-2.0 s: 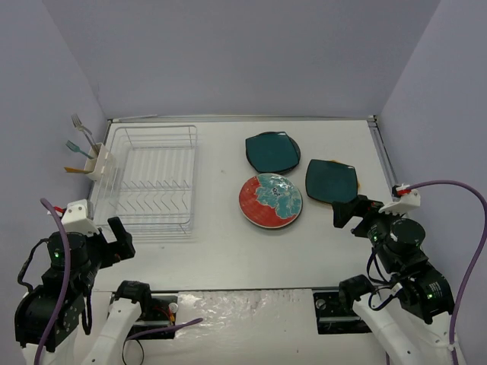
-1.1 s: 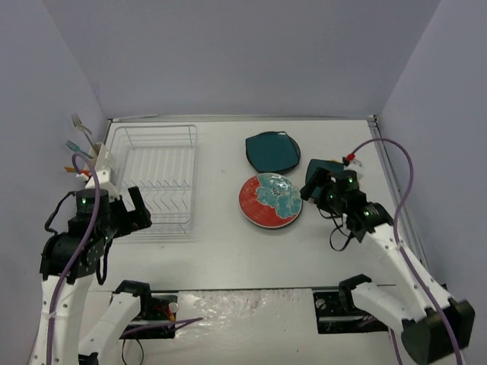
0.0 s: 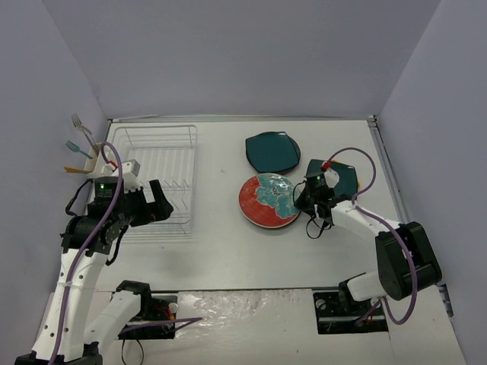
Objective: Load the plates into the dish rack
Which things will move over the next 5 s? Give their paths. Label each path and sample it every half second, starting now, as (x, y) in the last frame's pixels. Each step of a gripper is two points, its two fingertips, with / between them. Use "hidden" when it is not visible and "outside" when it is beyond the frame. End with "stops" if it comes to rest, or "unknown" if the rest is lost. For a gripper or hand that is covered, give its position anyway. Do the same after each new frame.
red and teal floral plate: (270, 200) (273, 201) (279, 205) (282, 206) (283, 206) (283, 206) (282, 204) (284, 200) (273, 180) (265, 168) (260, 166)
robot's left gripper: (142, 213)/(171, 207) (144, 212)/(173, 208) (147, 211)/(175, 206) (148, 211)/(176, 207) (150, 213)/(178, 209) (150, 213)/(178, 209) (152, 212)/(179, 208) (166, 205)/(190, 200) (197, 188)/(217, 181) (228, 170)/(245, 163) (239, 168)/(247, 164)
robot's right gripper: (296, 203)/(301, 206) (302, 204)/(305, 206) (309, 212)/(312, 214) (309, 213)/(316, 217) (300, 208)/(314, 218) (298, 208)/(309, 216) (299, 205)/(302, 207) (302, 200)/(304, 201) (292, 177)/(293, 179) (284, 164)/(285, 165) (281, 163)/(281, 165)

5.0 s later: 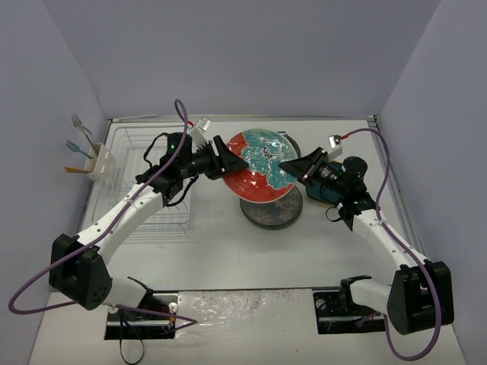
red and teal floral plate: (260, 166) (260, 166) (238, 169) (175, 160) (101, 170) (108, 178) (116, 186) stops
robot's left gripper: (239, 168)/(247, 164) (240, 168)/(243, 167) (217, 168)/(220, 167) (133, 150)/(138, 150) (80, 161)/(85, 161) (90, 170)/(95, 171) (100, 181)/(104, 181) (79, 174)/(107, 176) (80, 165)/(114, 155) (136, 185)/(165, 179) (142, 190)/(171, 187)
robot's right gripper: (281, 163)/(281, 165) (281, 163)/(281, 165) (276, 162)/(287, 169) (281, 162)/(299, 167) (269, 177)/(290, 177) (269, 180)/(290, 179) (271, 186)/(291, 186) (282, 190)/(303, 196) (289, 200)/(308, 209) (291, 203)/(302, 209) (291, 202)/(297, 206)

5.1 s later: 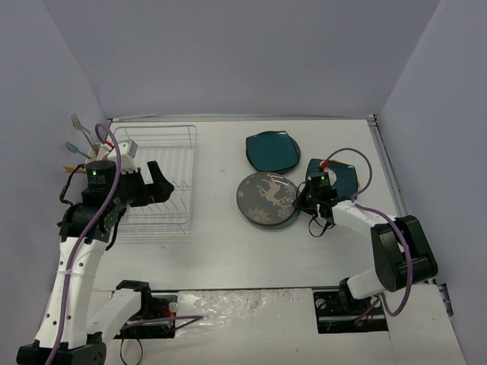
grey reindeer plate: (267, 198) (273, 203) (283, 210) (284, 211) (284, 210) (284, 208) (283, 199) (272, 170) (265, 161) (263, 161) (254, 166)
robot's left gripper: (143, 190)/(171, 187) (145, 190)/(173, 187) (147, 190)/(175, 187) (147, 190)/(175, 187) (150, 191)/(177, 187) (151, 192)/(178, 187) (176, 186)/(200, 182) (217, 179)/(239, 176) (233, 164)/(251, 160) (244, 160)/(249, 159) (241, 167)/(243, 166)
robot's right gripper: (294, 204)/(296, 205) (301, 203)/(303, 205) (311, 217)/(312, 218) (303, 215)/(319, 226) (294, 210)/(308, 221) (300, 208)/(302, 210) (300, 201)/(302, 203) (289, 166)/(290, 167) (284, 159)/(284, 160) (283, 159)/(283, 160) (281, 163)/(284, 166)

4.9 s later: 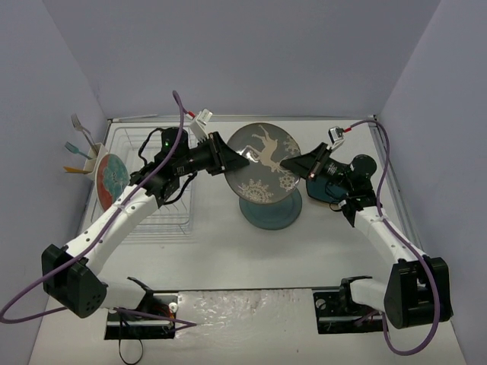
grey reindeer plate: (263, 163) (230, 174) (140, 166) (121, 169) (119, 180) (124, 189) (121, 188) stops
robot's left gripper: (245, 161)/(248, 161) (217, 169)/(220, 169) (131, 161)/(136, 161) (98, 160)/(102, 161) (107, 173)/(111, 174) (111, 180)/(119, 181) (98, 170)/(126, 171) (101, 159)/(134, 152) (157, 176)/(183, 171) (170, 184)/(194, 178) (184, 196)/(206, 191)
robot's right gripper: (282, 161)/(283, 162) (282, 164)/(294, 167) (285, 171)/(302, 175) (283, 174)/(300, 178) (280, 176)/(297, 180) (281, 185)/(298, 190) (286, 194)/(304, 201) (291, 210)/(310, 221) (289, 205)/(302, 217) (285, 203)/(291, 210) (285, 212)/(287, 213)

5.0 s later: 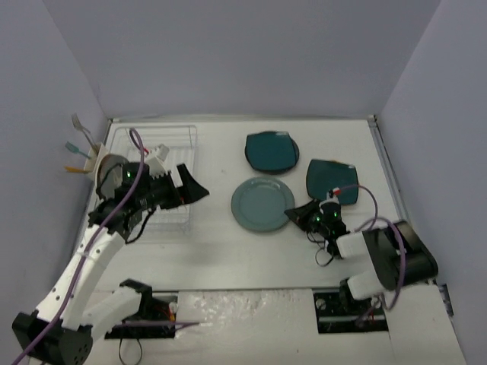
round teal plate: (263, 204) (270, 208) (271, 209) (273, 209) (278, 209) (276, 208) (270, 190) (178, 166) (125, 169) (124, 175) (127, 184)
robot's left gripper: (186, 197)/(208, 192) (225, 213)/(246, 203) (239, 233)/(259, 218) (249, 231)/(265, 215) (259, 214)/(262, 211) (258, 212)/(259, 210) (251, 189)/(253, 188) (161, 161)/(164, 160) (112, 156)/(116, 157) (114, 162)/(117, 163) (120, 172)/(123, 173)
robot's right gripper: (286, 211)/(287, 213) (292, 209)/(293, 211) (293, 212)/(294, 214) (295, 214)/(295, 216) (299, 217)/(300, 219) (296, 214)/(301, 228) (297, 189)/(315, 205) (296, 168)/(321, 175) (292, 172)/(317, 177) (293, 174)/(318, 179) (293, 181)/(317, 187)

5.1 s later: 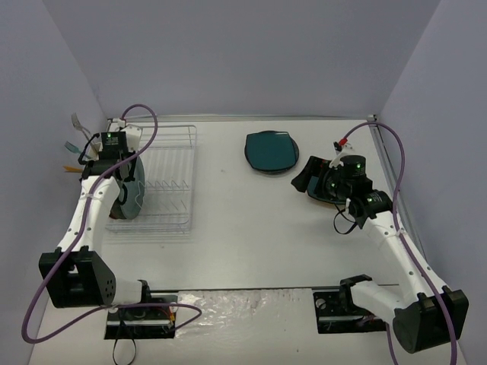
robot's left gripper: (120, 173)/(123, 173) (104, 166)/(125, 169) (102, 153)/(137, 151) (157, 178)/(186, 180) (163, 184)/(191, 186) (167, 189)/(194, 190) (169, 188)/(196, 189) (171, 190)/(198, 191) (172, 191)/(198, 191) (174, 191)/(200, 191) (184, 188)/(209, 186)
robot's right gripper: (293, 182)/(317, 188) (299, 181)/(323, 190) (322, 185)/(343, 201) (348, 197)/(361, 215) (348, 198)/(352, 205) (353, 196)/(355, 199) (355, 201)/(356, 204) (352, 204)/(354, 210) (347, 200)/(353, 211) (351, 197)/(353, 200) (354, 190)/(355, 192)

